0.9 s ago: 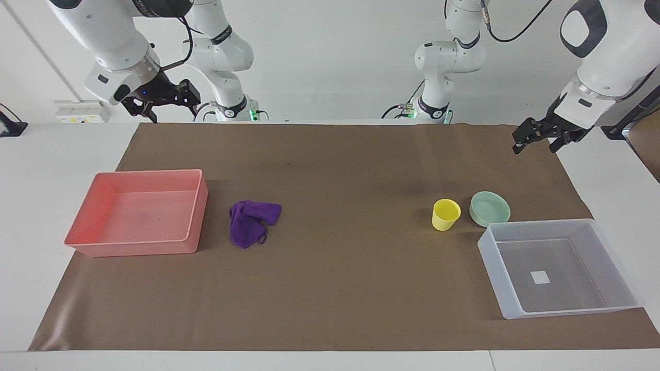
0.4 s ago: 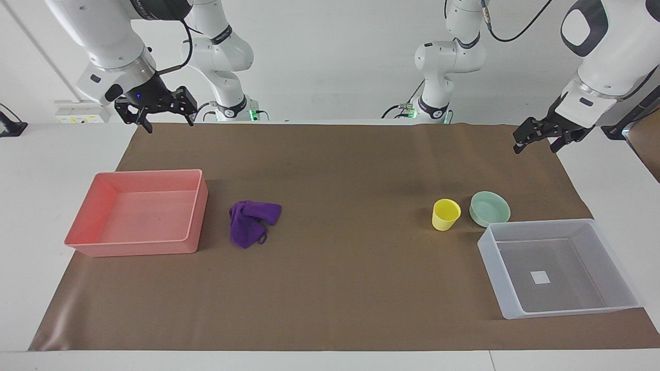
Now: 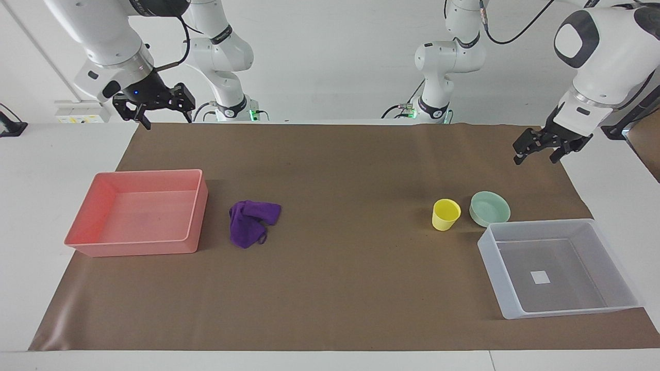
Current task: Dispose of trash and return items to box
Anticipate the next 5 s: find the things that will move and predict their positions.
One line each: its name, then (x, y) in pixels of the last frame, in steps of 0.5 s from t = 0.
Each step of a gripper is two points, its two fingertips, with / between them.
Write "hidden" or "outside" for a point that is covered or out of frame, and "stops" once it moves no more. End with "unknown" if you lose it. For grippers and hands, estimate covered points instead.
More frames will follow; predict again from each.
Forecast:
purple cloth: (253, 223) (253, 223) (253, 223) (252, 224) (241, 229) (219, 209) (156, 188) (148, 198) (158, 211) (162, 215) (162, 215)
pale green bowl: (490, 209) (490, 209) (490, 209) (492, 210) (504, 204) (531, 210) (544, 261) (547, 274) stops
robot's left gripper: (520, 160)/(553, 159) (518, 185)/(546, 181) (502, 205)/(527, 200) (502, 218)/(517, 215) (514, 210)/(515, 210) (550, 205)/(550, 205) (562, 259)/(563, 259) (557, 266)/(576, 260) (483, 188)/(511, 185) (451, 204)/(475, 200) (461, 216)/(467, 214)
robot's right gripper: (150, 126)/(188, 120) (171, 153)/(207, 146) (218, 200)/(249, 193) (230, 219)/(257, 212) (234, 227)/(240, 225) (213, 202)/(217, 201) (149, 180)/(153, 179) (144, 194)/(148, 194) (143, 198)/(156, 197) (135, 193)/(167, 189) (166, 177)/(201, 174)

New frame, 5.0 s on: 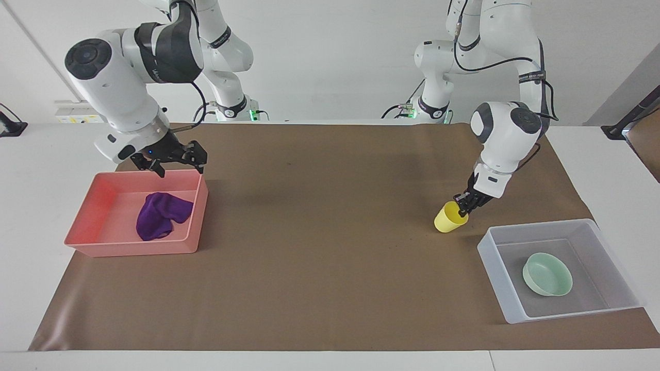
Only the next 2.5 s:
yellow cup: (451, 216) (489, 215) (529, 249) (557, 271) stops
robot's left gripper: (461, 216)/(467, 215) (505, 210)/(506, 210) (563, 247)/(563, 246) (568, 263)/(570, 262) (542, 244)/(562, 232) (492, 171)/(522, 166)
robot's right gripper: (166, 177)/(201, 173) (153, 138)/(190, 135) (138, 132)/(175, 130) (141, 131)/(178, 128) stops

